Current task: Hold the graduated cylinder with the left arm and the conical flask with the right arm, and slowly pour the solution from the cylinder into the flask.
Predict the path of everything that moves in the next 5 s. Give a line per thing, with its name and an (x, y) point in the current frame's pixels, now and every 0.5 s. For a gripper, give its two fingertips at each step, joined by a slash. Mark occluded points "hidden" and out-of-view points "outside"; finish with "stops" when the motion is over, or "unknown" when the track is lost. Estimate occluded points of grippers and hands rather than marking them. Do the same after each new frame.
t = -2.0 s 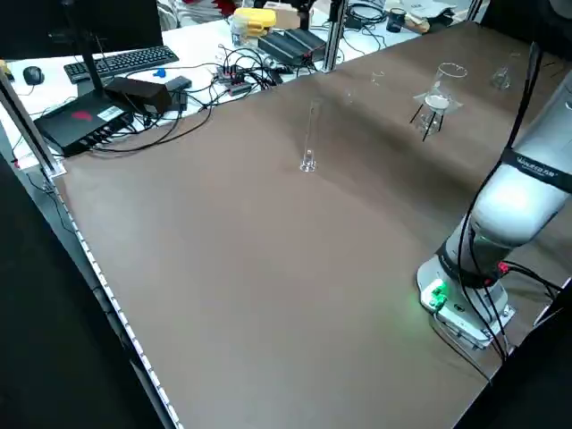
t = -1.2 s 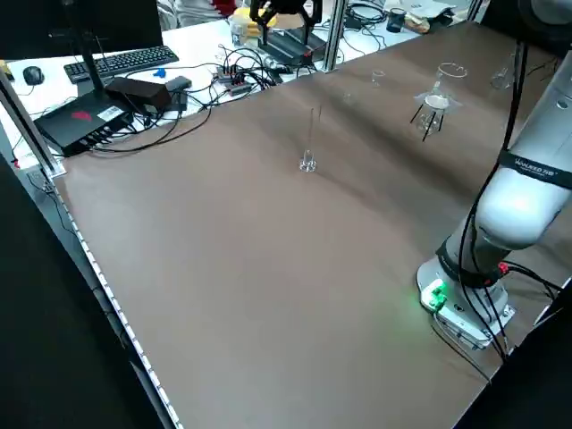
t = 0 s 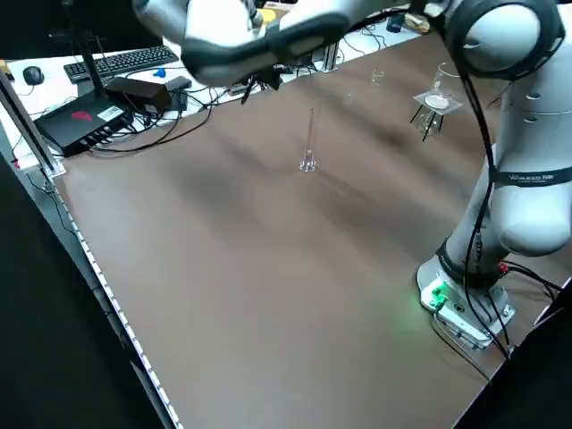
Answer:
glass graduated cylinder: (311, 137) (311, 137) (311, 137) (311, 137) (311, 137) (311, 137) (311, 137) (311, 137) (311, 122) (311, 101) (330, 76)
robot's left gripper: (277, 85)/(248, 81) (274, 114)/(251, 101) (292, 133)/(272, 120) (309, 131)/(291, 117) (313, 131)/(296, 116) (320, 134)/(304, 119) (320, 132)/(309, 122) (319, 130)/(312, 123) (318, 129)/(312, 123) (317, 96)/(311, 91) (341, 60)/(335, 56)
robot's right gripper: (503, 20)/(523, 21) (506, 34)/(527, 35) (508, 43)/(527, 46) (507, 51)/(524, 54) (507, 54)/(524, 59) (507, 55)/(523, 59) (508, 57)/(520, 61) (508, 58)/(519, 60) stops

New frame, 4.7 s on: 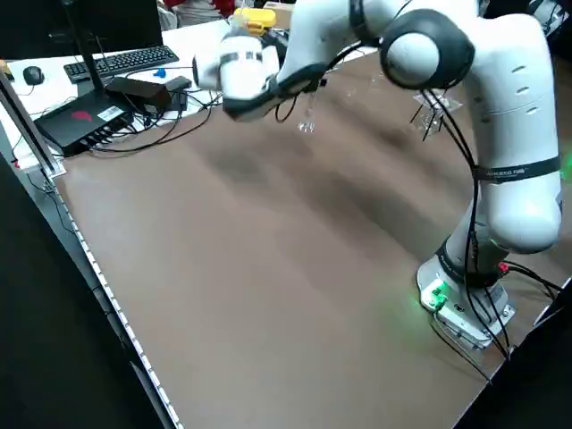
glass graduated cylinder: (311, 94) (339, 68) (363, 61) (383, 64) (396, 65) (409, 67) (416, 68) (421, 69) (423, 68) (424, 66) (425, 64)
glass conical flask: hidden hidden hidden (502, 58) (505, 49) (507, 40) (510, 33) (513, 26) (513, 21) (511, 17) (507, 18)
robot's left gripper: (324, 80)/(318, 76) (350, 54)/(344, 51) (378, 52)/(370, 50) (397, 57)/(389, 55) (413, 61)/(404, 59) (427, 65)/(419, 62) (430, 67)/(422, 64) (430, 69)/(422, 66) stops
robot's right gripper: (505, 57)/(516, 61) (505, 56)/(515, 60) (506, 56)/(515, 59) (506, 55)/(514, 58) (506, 46)/(515, 49) (509, 23)/(518, 25) (511, 12)/(521, 14) (514, 5)/(525, 6) outside outside outside

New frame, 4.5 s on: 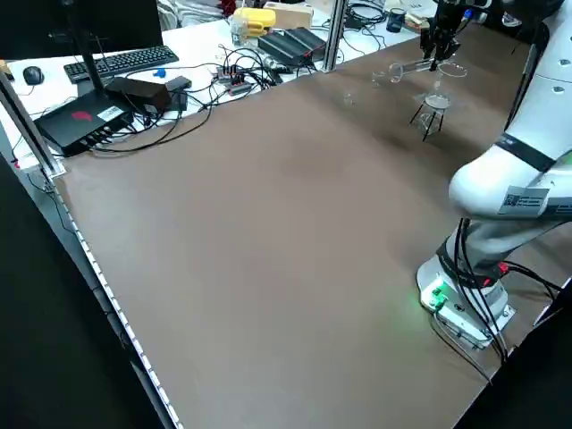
glass graduated cylinder: (424, 66) (425, 64) (427, 61) (428, 59) (429, 58) (431, 57) (424, 54) (394, 47) (365, 39) (347, 64) (332, 93)
glass conical flask: (511, 17) (507, 18) (503, 19) (500, 21) (502, 22) (504, 23) (504, 24) (502, 28) (499, 33) hidden hidden
robot's left gripper: (430, 70)/(423, 66) (432, 73)/(425, 68) (431, 71)/(424, 67) (433, 66)/(426, 62) (436, 66)/(428, 62) (435, 65)/(427, 61) (436, 58)/(427, 55) (419, 40)/(410, 39) (384, 24)/(376, 22) (353, 50)/(346, 47) (338, 85)/(332, 81)
robot's right gripper: outside outside outside (491, 4)/(502, 3) (488, 7)/(499, 6) (486, 13)/(497, 12) (487, 11)/(498, 10) (487, 16)/(498, 16) (479, 24)/(489, 25) (472, 34)/(481, 36) (469, 38)/(478, 41)

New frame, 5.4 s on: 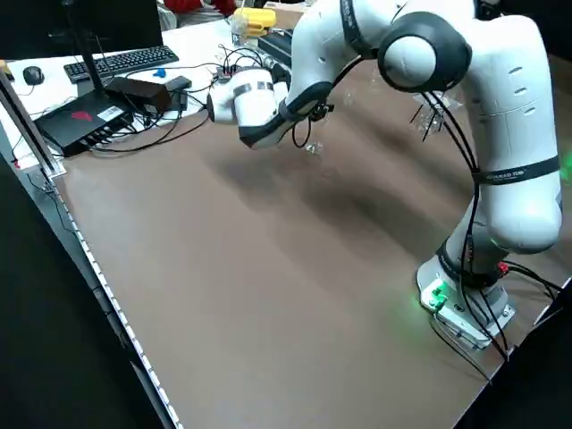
glass graduated cylinder: (319, 116) (320, 126) (321, 134) stops
glass conical flask: hidden hidden hidden hidden hidden hidden hidden (467, 48) (476, 41) (478, 29) (481, 16)
robot's left gripper: (331, 107)/(325, 102) (330, 122)/(325, 116) (330, 126)/(324, 121) (331, 129)/(324, 123) (329, 135)/(313, 121) (302, 137)/(284, 123) (319, 73)/(293, 67) (342, 45)/(311, 48) (341, 50)/(307, 54) (341, 47)/(311, 49) (342, 32)/(314, 34)
robot's right gripper: (468, 42)/(477, 47) (463, 44)/(472, 49) (462, 46)/(471, 51) (461, 53)/(470, 58) (462, 49)/(471, 55) (460, 47)/(469, 54) (459, 49)/(468, 55) (459, 50)/(468, 56) (455, 51)/(464, 56) (455, 38)/(464, 41) (462, 11)/(472, 13)

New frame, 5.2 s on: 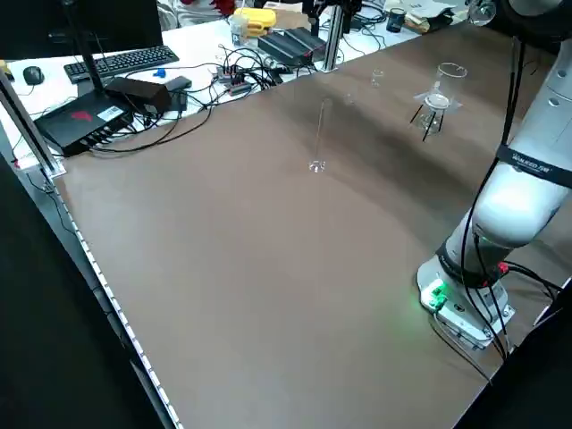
glass conical flask: (482, 11) (486, 22) (491, 38) (495, 61) (496, 70) stops
robot's left gripper: (344, 33)/(316, 36) (339, 27)/(311, 30) (346, 15)/(323, 20) (354, 4)/(329, 12) (353, 8)/(330, 16) (350, 12)/(326, 20) (340, 13)/(317, 22) (345, 8)/(321, 17) (346, 8)/(322, 17) (347, 8)/(324, 17) (351, 8)/(327, 16)
robot's right gripper: (468, 5)/(478, 5) (476, 7)/(486, 7) (489, 25)/(498, 26) (495, 45)/(505, 46) (497, 55)/(506, 57) (498, 58)/(507, 60) (495, 54)/(514, 58) (498, 34)/(519, 36) (497, 5)/(518, 3) outside outside

